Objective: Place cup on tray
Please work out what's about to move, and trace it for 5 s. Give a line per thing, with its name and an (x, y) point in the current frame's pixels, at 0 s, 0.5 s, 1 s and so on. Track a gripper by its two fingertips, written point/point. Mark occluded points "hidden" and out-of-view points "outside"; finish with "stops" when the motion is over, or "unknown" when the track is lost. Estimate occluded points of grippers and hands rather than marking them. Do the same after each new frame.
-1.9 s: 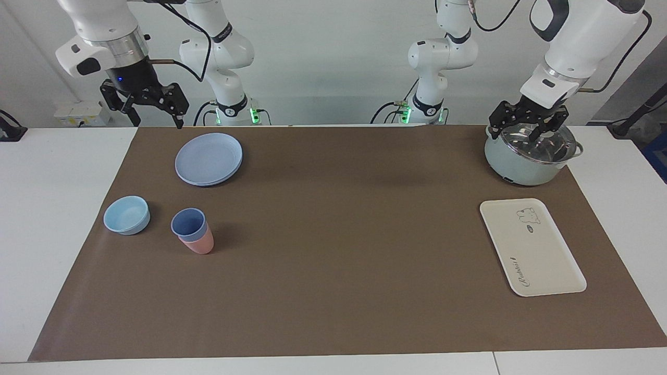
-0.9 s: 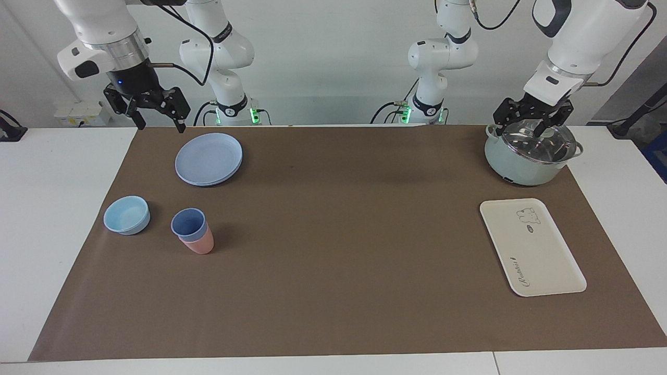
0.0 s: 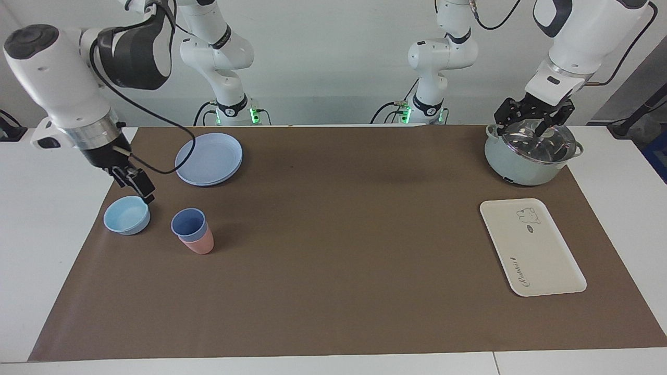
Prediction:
blue cup: (192, 228) (192, 228) (192, 228) (192, 228) (199, 225) (244, 202) (297, 171) (334, 157) (338, 155) stops
pink cup: (196, 235) (196, 235) (196, 235) (196, 235) (202, 233) (245, 213) (296, 184) (330, 173) stops
robot's left gripper: (502, 132)/(538, 133) (502, 133)/(538, 134) (502, 133)/(538, 134) (502, 133)/(538, 134) (502, 133)/(538, 134) (501, 134)/(537, 134) (440, 145)/(471, 143) (360, 140)/(388, 140) (349, 141)/(373, 142) (352, 155)/(358, 155) (355, 143)/(356, 143)
robot's right gripper: (122, 205)/(141, 223) (136, 230)/(140, 254) (159, 235)/(160, 259) (188, 230)/(189, 255) (209, 228)/(209, 249) (250, 209)/(251, 230) (296, 178)/(300, 200) (331, 167)/(334, 188) (333, 166)/(336, 187) (333, 167)/(336, 188) (326, 172)/(328, 193)

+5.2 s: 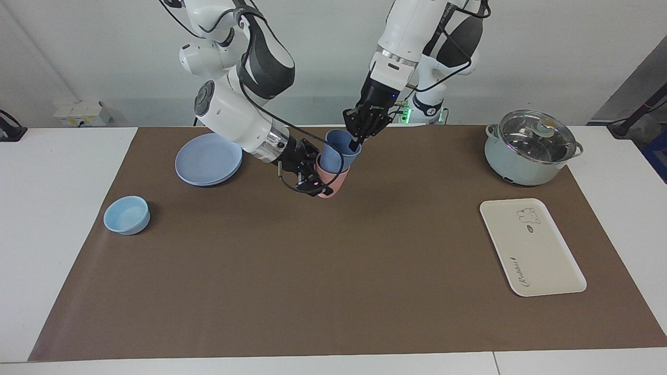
blue cup: (339, 152) (401, 154) (463, 178) (524, 209) (524, 222) stops
pink cup: (330, 176) (290, 193) (249, 207) (216, 219) (203, 225) (198, 227) stops
robot's left gripper: (360, 135)/(362, 135) (421, 147)/(422, 147) (499, 183)/(500, 183) (556, 212)/(557, 211) (538, 219)/(539, 218) (523, 216)/(543, 214) (505, 185)/(540, 187) (498, 146)/(535, 147) (492, 136)/(528, 137) stops
robot's right gripper: (324, 173)/(325, 195) (292, 190)/(286, 213) (242, 207)/(233, 230) (218, 220)/(210, 242) (212, 222)/(204, 243) (206, 220)/(197, 244) (188, 221)/(177, 246) (157, 207)/(157, 228) (156, 182)/(179, 191) (176, 161)/(206, 165) (163, 146)/(198, 149)

